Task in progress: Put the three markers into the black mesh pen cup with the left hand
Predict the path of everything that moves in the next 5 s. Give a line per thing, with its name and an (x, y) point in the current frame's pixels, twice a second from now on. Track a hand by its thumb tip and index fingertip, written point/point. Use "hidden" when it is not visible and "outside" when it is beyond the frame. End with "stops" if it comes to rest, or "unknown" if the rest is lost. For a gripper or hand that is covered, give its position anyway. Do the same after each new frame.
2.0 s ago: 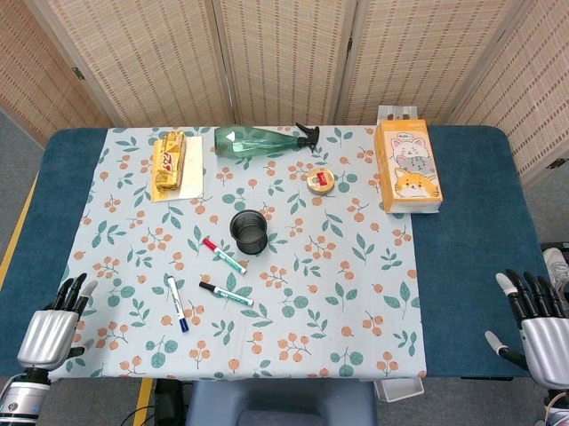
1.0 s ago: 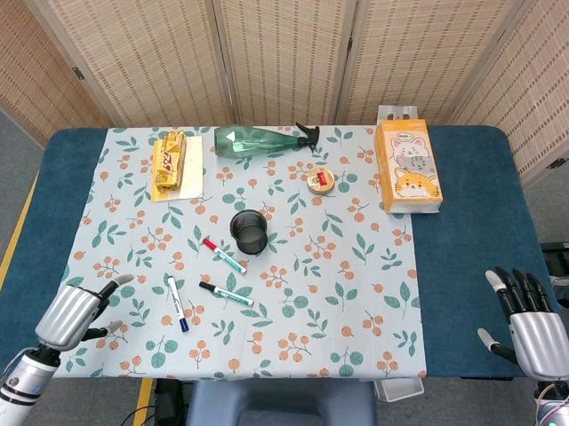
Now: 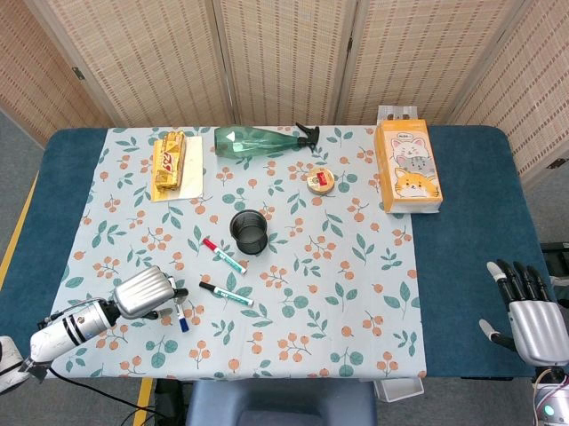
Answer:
blue-capped marker: (178, 304) (178, 304) (178, 304) (178, 304) (178, 311) (176, 292) (190, 229) (235, 217) (249, 219) (249, 228) (251, 234)
left robot hand: (171, 311)/(182, 301) (171, 309)/(181, 303) (175, 307)/(188, 305) (176, 307)/(190, 307) (176, 314)/(190, 315) (177, 296)/(180, 289) (193, 235)/(191, 223) (242, 222)/(236, 210) (256, 219)/(250, 208) (250, 230)/(247, 207) (222, 261)/(225, 228)
right robot hand: (481, 321)/(489, 264) (483, 322)/(492, 264) (485, 325)/(494, 266) (488, 328)/(499, 269) (488, 328)/(499, 270) (489, 327)/(500, 269) (485, 325)/(493, 266) (485, 325)/(494, 266) (489, 327)/(498, 268) (489, 329)/(498, 269) (484, 329)/(491, 270)

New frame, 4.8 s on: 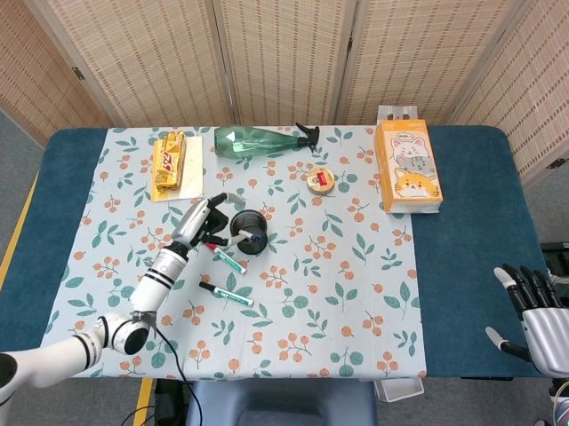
black-capped marker: (226, 294) (226, 294) (226, 294) (226, 294) (226, 294) (226, 294) (226, 293) (223, 263) (236, 228) (259, 220) (259, 215)
left robot hand: (244, 237)/(244, 201) (188, 297)/(197, 269) (211, 314)/(220, 297) (220, 307)/(228, 293) (222, 304)/(231, 289) (222, 302)/(230, 288) (223, 301)/(229, 288) (222, 271)/(224, 257) (236, 237)/(234, 222) (261, 227)/(259, 212) (263, 220)/(260, 206)
right robot hand: (487, 328)/(496, 269) (478, 329)/(483, 271) (479, 329)/(485, 271) (481, 330)/(486, 271) (483, 331)/(489, 272) (485, 331)/(491, 272) (486, 331)/(493, 272) (484, 331)/(491, 271) (484, 331)/(491, 271) (488, 333)/(495, 272) (490, 332)/(498, 272)

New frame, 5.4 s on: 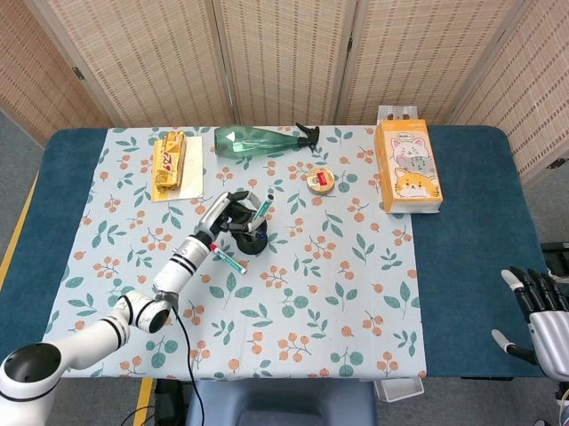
left robot hand: (262, 219)/(260, 205) (252, 231)/(253, 202) (226, 266)/(232, 233) (216, 293)/(225, 271) (222, 291)/(233, 276) (228, 283)/(240, 271) (230, 277)/(242, 267) (227, 272)/(243, 261) stops
right robot hand: (493, 331)/(503, 272) (489, 332)/(497, 273) (479, 334)/(483, 275) (477, 334)/(478, 275) (479, 332)/(481, 273) (480, 332)/(483, 273) (481, 332)/(484, 273) (483, 332)/(487, 272) (485, 332)/(489, 272) stops

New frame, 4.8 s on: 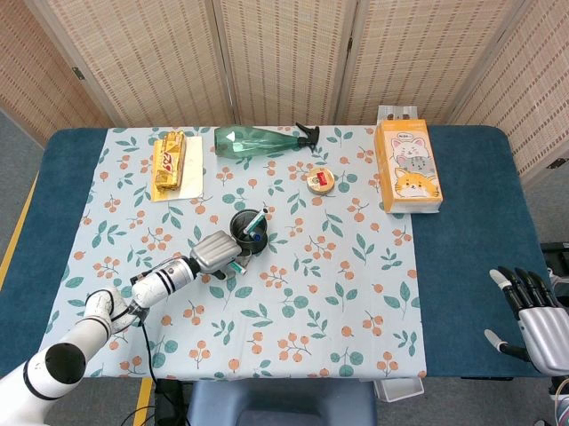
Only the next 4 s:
red-capped marker: (224, 256) (222, 255) (210, 242) (223, 215) (239, 204) (246, 216) (251, 225) stops
left robot hand: (232, 272)/(242, 264) (231, 271)/(238, 261) (214, 248)/(216, 233) (226, 219)/(225, 202) (242, 205)/(239, 189) (249, 213)/(247, 196) (232, 232)/(230, 193) (144, 271)/(145, 208) (45, 327)/(47, 265)

